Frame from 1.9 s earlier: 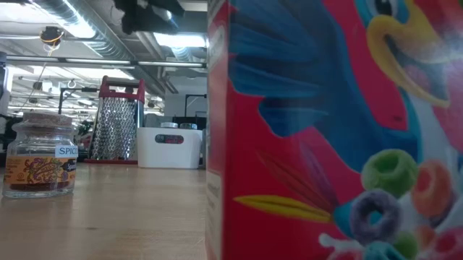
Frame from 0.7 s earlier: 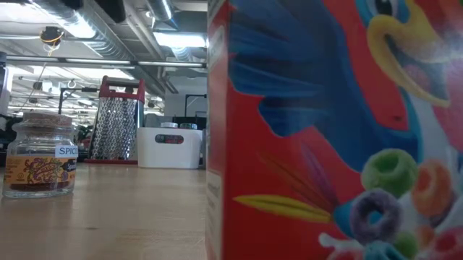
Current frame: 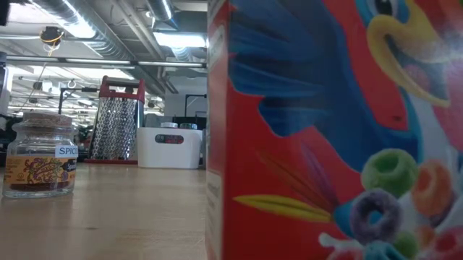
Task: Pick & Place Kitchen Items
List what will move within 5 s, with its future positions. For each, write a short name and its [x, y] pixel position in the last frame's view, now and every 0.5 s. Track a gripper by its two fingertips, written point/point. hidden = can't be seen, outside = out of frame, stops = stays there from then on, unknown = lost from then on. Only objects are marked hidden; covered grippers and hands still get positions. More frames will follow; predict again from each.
brown snack packet: hidden hidden hidden hidden [10, 92] [82, 59] [160, 59] [182, 82] [181, 98] [181, 113] [181, 129]
robot's left gripper: outside outside outside outside outside [86, 34]/[86, 34] [162, 47]/[162, 47] [184, 71]/[184, 71] [186, 91]/[186, 91] [185, 104]/[185, 104] [184, 117]/[184, 117]

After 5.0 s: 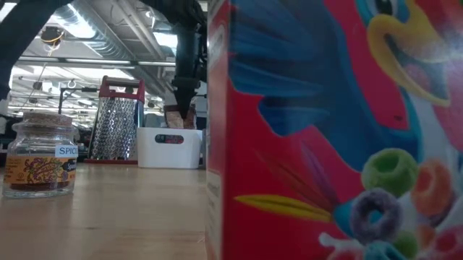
brown snack packet: [181, 129] [187, 134] [187, 138] stops
robot's left gripper: [184, 117]/[184, 117] [190, 124]/[190, 124] [190, 124]/[191, 124] [191, 123]/[193, 124] [182, 93]/[185, 91] [188, 92]/[190, 91] [179, 57]/[177, 31] outside outside outside outside

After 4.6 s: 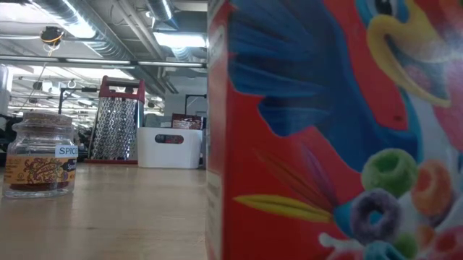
small whitish packet: hidden hidden hidden hidden hidden hidden hidden [107, 54] [197, 74] hidden hidden
robot's left gripper: outside outside outside outside outside outside outside [132, 52]/[116, 45] [216, 88]/[212, 87] [226, 98]/[224, 96] [220, 103]/[219, 101]

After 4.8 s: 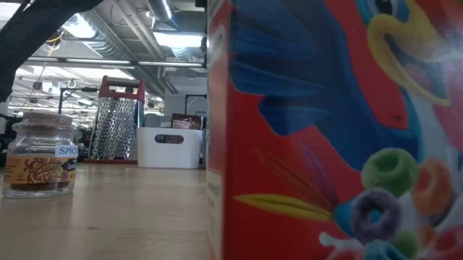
robot's left gripper: [223, 99]/[222, 97] [219, 110]/[218, 108] [223, 120]/[223, 118] [221, 133]/[221, 132] [221, 137]/[221, 136] [221, 137]/[221, 136] [223, 137]/[223, 136] [223, 137]/[223, 136] [222, 137]/[222, 136] [222, 137]/[223, 135] [217, 135]/[216, 135]

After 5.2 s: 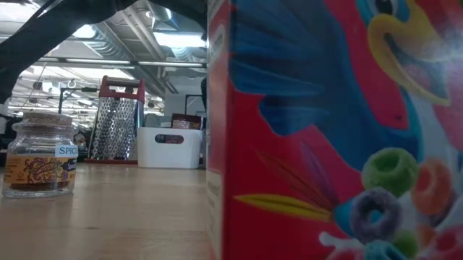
red Froot Loops cereal box: [336, 129] [336, 129] [336, 129] [336, 129] [336, 129] [336, 129] [336, 129] [336, 129] [336, 129] [337, 130] [324, 130]
robot's left gripper: [214, 131]/[213, 131] [214, 90]/[212, 87] [198, 34]/[196, 23] [145, 45]/[130, 33] [116, 17]/[89, 6] outside outside outside outside outside outside

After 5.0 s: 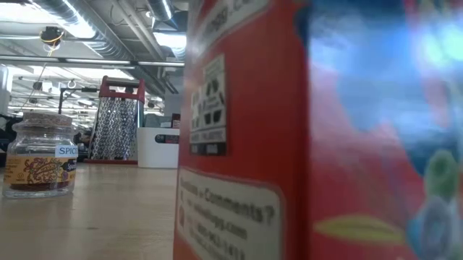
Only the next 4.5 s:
red Froot Loops cereal box: [324, 130] [324, 131] [318, 131] [318, 131] [318, 131] [321, 130] [330, 124] [323, 90] [330, 36] [313, 14]
robot's left gripper: outside outside outside outside outside outside/[94, 5] outside/[94, 5] outside/[94, 5] outside/[95, 3] outside/[100, 5]

